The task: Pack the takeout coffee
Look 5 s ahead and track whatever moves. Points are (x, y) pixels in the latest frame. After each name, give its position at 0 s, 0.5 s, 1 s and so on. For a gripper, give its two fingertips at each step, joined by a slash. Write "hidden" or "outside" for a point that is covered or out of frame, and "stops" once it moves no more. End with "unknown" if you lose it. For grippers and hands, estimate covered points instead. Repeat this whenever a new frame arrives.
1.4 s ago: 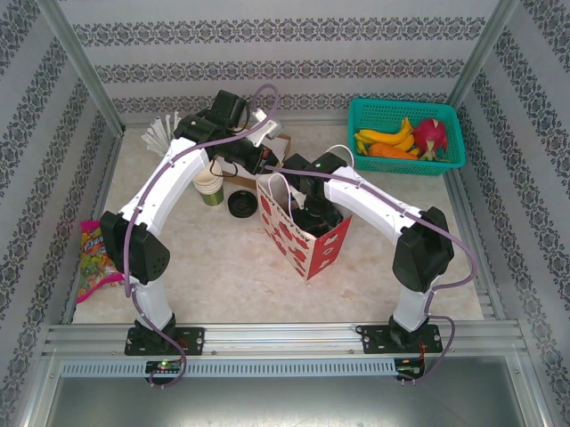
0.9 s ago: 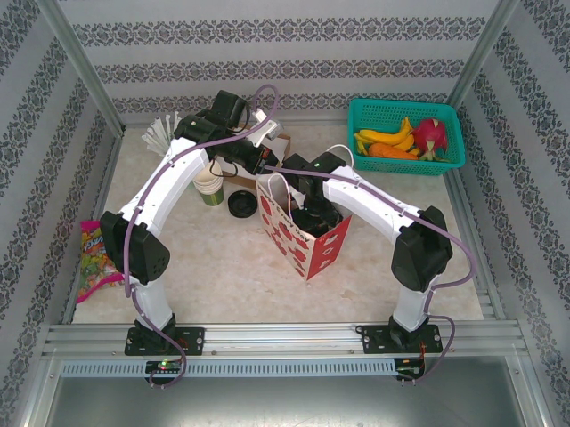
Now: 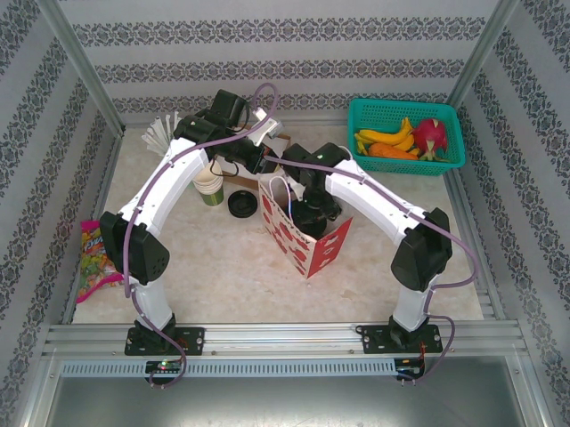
robot's right gripper: (297, 231)/(323, 221) (296, 224)/(322, 214) (303, 237)/(329, 226) (304, 241)/(329, 229) (305, 242)/(330, 230) (307, 244)/(332, 233) (304, 242)/(329, 230) (303, 240)/(327, 229) stops

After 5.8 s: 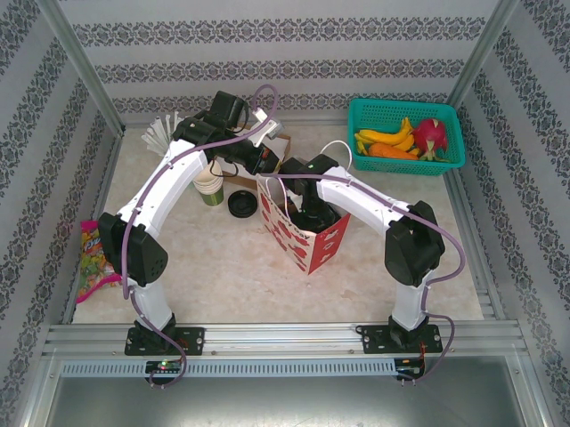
robot's right gripper: (301, 242)/(325, 230) (302, 243)/(326, 231) (302, 243)/(326, 232) (304, 249)/(328, 238) (304, 252)/(328, 241) (304, 252)/(327, 242) (303, 250)/(327, 240) (303, 250)/(327, 240) (302, 244)/(326, 234) (298, 234)/(328, 223) (299, 228)/(330, 217)

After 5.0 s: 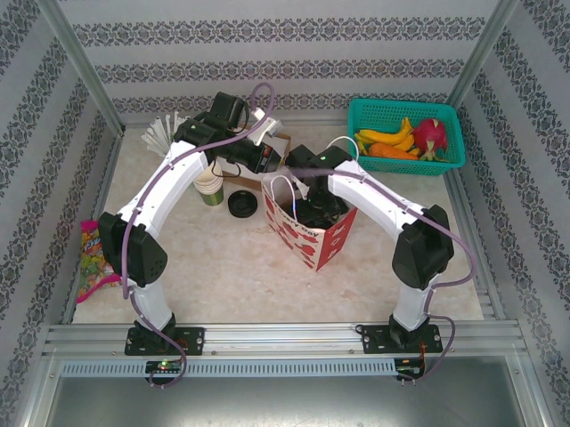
red and cream paper bag: (309, 211) (308, 213) (306, 213) (306, 211) (308, 201) (306, 197) (298, 191) (299, 188) stops
coffee cup with black lid: (319, 229) (320, 231) (320, 231) (321, 230) (330, 218) (326, 207) hidden hidden hidden hidden hidden
robot's left gripper: (282, 165)/(282, 165) (279, 167)/(279, 167) (278, 168)/(278, 168) (278, 164)/(278, 164) (272, 164)/(280, 164) (233, 156)/(262, 151) (188, 163)/(220, 149) (170, 144)/(200, 137) (178, 150)/(198, 151) (178, 149)/(186, 150) (181, 138)/(181, 138)
robot's right gripper: (299, 229)/(330, 218) (301, 196)/(335, 188) (343, 209)/(369, 215) (341, 216)/(349, 218) (351, 200)/(352, 200) (350, 186)/(351, 186) (338, 169)/(339, 169) (335, 162)/(351, 162) (350, 151)/(384, 153) (356, 156)/(391, 159) (359, 156)/(394, 158)

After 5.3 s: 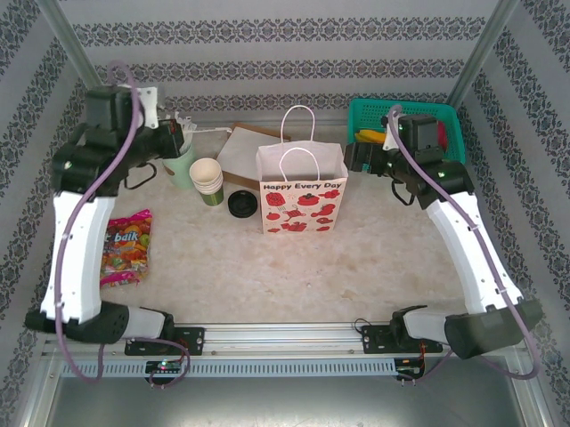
red and cream paper bag: (301, 187) (301, 187) (301, 187) (303, 189) (306, 192) (308, 194) (310, 196) (324, 197) (346, 199) (347, 206) (344, 213)
white wrapped straw: (201, 131) (227, 144) (255, 160) hidden hidden hidden hidden hidden hidden hidden hidden
robot's left gripper: (180, 132)/(180, 132) (199, 143)/(199, 143) (243, 148)/(243, 148) (268, 159)/(280, 165) (281, 142)/(307, 152) (248, 145)/(281, 153) (199, 156)/(235, 150) (201, 164)/(236, 155) (232, 162)/(264, 158) (247, 153)/(278, 156) (230, 155)/(259, 154)
robot's right gripper: (351, 153)/(385, 156) (342, 149)/(375, 152) (341, 152)/(374, 155) (338, 159)/(371, 162) (334, 168)/(362, 170) (335, 171)/(344, 171) (344, 170)/(345, 170) (360, 168)/(361, 168) (392, 179)/(393, 179) (383, 181)/(402, 185) (391, 165)/(429, 173)

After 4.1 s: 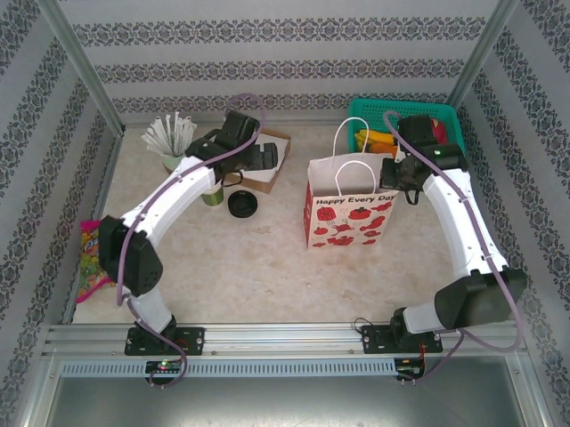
red and cream paper bag: (350, 199) (346, 208) (344, 213) stops
white paper napkin: (254, 155) (254, 155) (254, 155) (255, 155) (257, 153) (257, 148) (260, 130) (269, 109) (292, 98) (302, 98) (304, 98)
robot's left gripper: (237, 159)/(269, 157) (246, 152)/(277, 155) (230, 155)/(257, 154) (242, 164)/(258, 164) (245, 162)/(254, 162) (248, 154)/(253, 154) (252, 141)/(252, 141) (255, 123)/(255, 123) (277, 113)/(277, 113) (286, 115)/(287, 115) (286, 115)/(287, 115)
robot's right gripper: (393, 181)/(394, 181) (380, 178)/(406, 183) (392, 164)/(430, 173) (390, 166)/(428, 175) (390, 168)/(428, 176) (390, 169)/(427, 177) (382, 168)/(418, 176) (360, 140)/(387, 148) (309, 114)/(324, 128) (295, 113)/(311, 126) (295, 124)/(312, 137)

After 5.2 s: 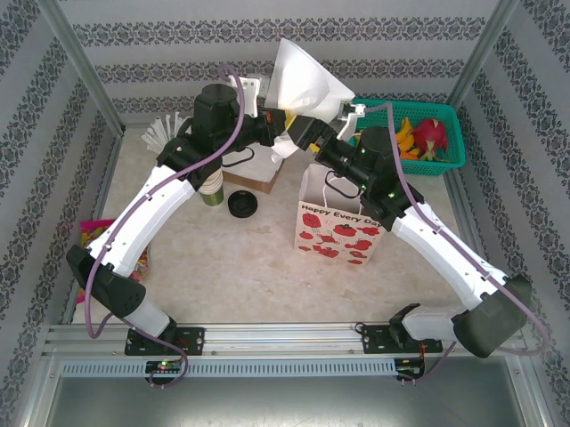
white paper napkin: (305, 98) (305, 101) (310, 104) (317, 107) (324, 110) (331, 110) (338, 109) (338, 118) (332, 125) (327, 134) (325, 136)
robot's left gripper: (287, 115)/(287, 115) (289, 117)/(290, 118) (291, 121)/(292, 121) (296, 122)/(297, 122) (304, 123)/(304, 124) (307, 117)/(308, 117) (317, 126)/(317, 126) (309, 129)/(325, 144) (316, 135)/(323, 170) (324, 167)/(324, 168) (322, 168)/(322, 169)
robot's right gripper: (288, 121)/(303, 133) (294, 118)/(301, 124) (301, 122)/(301, 122) (308, 123)/(309, 124) (339, 140)/(358, 140) (310, 144)/(324, 140) (308, 134)/(324, 130) (336, 131)/(337, 131) (323, 145)/(323, 144) (321, 151)/(328, 138) (319, 169)/(327, 146)

